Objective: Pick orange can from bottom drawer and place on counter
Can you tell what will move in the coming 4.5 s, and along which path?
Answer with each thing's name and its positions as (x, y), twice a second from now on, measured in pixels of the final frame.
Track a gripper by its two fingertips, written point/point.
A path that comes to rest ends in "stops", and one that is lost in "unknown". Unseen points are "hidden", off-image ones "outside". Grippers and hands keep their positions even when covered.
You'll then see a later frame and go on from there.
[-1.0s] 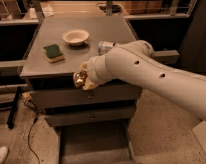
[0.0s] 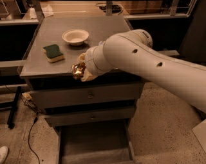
orange can: (80, 70) (81, 64) (81, 61) (79, 58) (77, 57) (76, 58) (75, 59) (76, 59) stops
robot gripper: (78, 60)/(82, 80) (78, 55)/(82, 74) (78, 53)/(83, 70) (75, 51)/(80, 68) (73, 50)/(79, 66) (72, 51)/(78, 66) (70, 52)/(77, 67) (71, 52)/(77, 67) (71, 44)/(81, 71) (70, 36)/(86, 75)

